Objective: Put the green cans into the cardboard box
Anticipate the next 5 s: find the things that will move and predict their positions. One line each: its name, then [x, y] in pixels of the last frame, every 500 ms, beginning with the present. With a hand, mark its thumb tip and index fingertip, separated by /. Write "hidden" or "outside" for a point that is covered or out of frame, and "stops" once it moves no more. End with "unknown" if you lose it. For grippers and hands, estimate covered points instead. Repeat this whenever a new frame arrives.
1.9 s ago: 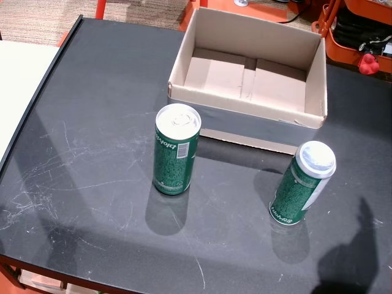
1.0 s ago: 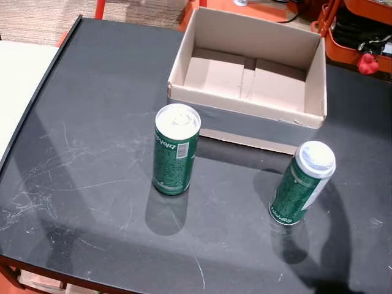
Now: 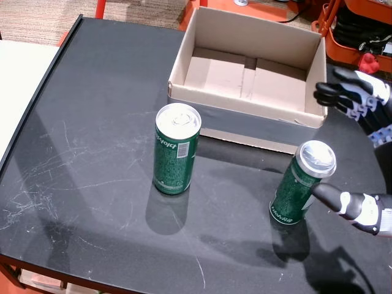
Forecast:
green soda can: [302, 183] [302, 183] [302, 183] [306, 179] [308, 176] [308, 175] [308, 175] [307, 175] [307, 175] [307, 178] [306, 181]
right robot hand: [313, 189]/[334, 72] [302, 194]/[309, 84] [293, 206]/[301, 104] [286, 207]/[296, 111] [290, 196]/[302, 108] [301, 182]/[313, 103] [312, 168]/[325, 98] [314, 171]/[328, 103] [307, 177]/[321, 113] [299, 185]/[311, 125] [290, 192]/[302, 137]

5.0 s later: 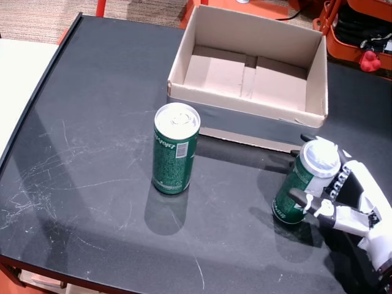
green soda can: [306, 181] [301, 181] [301, 178] [311, 156] [306, 60] [291, 2] [273, 1] [241, 12] [226, 23] [256, 35] [270, 60]
right robot hand: [290, 192]/[302, 137] [276, 182]/[287, 141] [270, 169]/[275, 147] [282, 143]/[287, 136] [275, 53]/[286, 50] [264, 4]/[273, 0] [256, 12]/[258, 0] [227, 33]/[230, 0] [214, 48]/[216, 3] [243, 59]/[249, 14] [267, 81]/[272, 22]

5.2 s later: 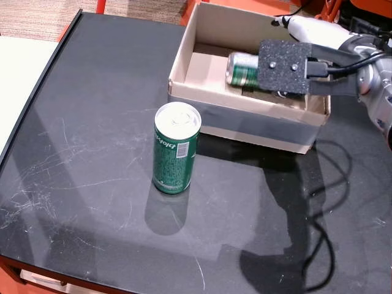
green soda can: [266, 73] [268, 56] stops
green soda can: [176, 149] [176, 149] [176, 149] [176, 149] [176, 149] [176, 149] [174, 149] [180, 148] [187, 149] [190, 150] [192, 150]
left robot hand: outside outside outside outside outside outside [161, 137]/[145, 47] [207, 146]/[197, 56] [224, 143]/[215, 51] [220, 141]/[210, 46] [223, 146]/[216, 59]
right robot hand: [269, 92]/[273, 23] [216, 18]/[251, 0] [266, 21]/[318, 0] outside outside outside outside outside outside outside outside

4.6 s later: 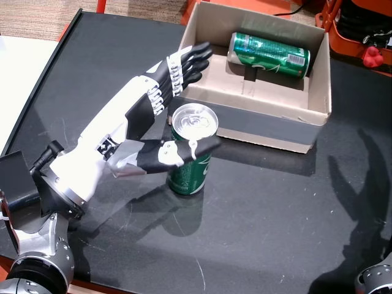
green soda can: [191, 149] [192, 150] [195, 152] [200, 153] [204, 157] [211, 164] [220, 172] [231, 189] [228, 189] [205, 167] [198, 160]
left robot hand: [219, 142]/[209, 45] [224, 148]/[219, 64] [232, 156]/[230, 81] [241, 163]/[238, 94] [242, 165]/[240, 101] [245, 171]/[245, 113] [249, 181]/[250, 128] [254, 216]/[260, 171] [256, 211]/[264, 180] [235, 171]/[234, 154] [227, 162]/[219, 142]

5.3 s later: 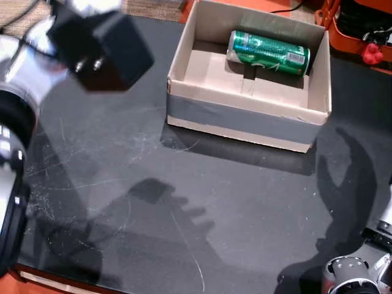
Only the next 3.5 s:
green soda can: [268, 56] [268, 56] [268, 54] [271, 54] [276, 54] [277, 55] [275, 56] [274, 57]
green soda can: hidden hidden [274, 7] [263, 25] [244, 55] [234, 68] [232, 68] [230, 69]
left robot hand: outside outside [265, 29]/[273, 0] [256, 39]/[268, 4] [242, 55]/[261, 10] outside outside outside

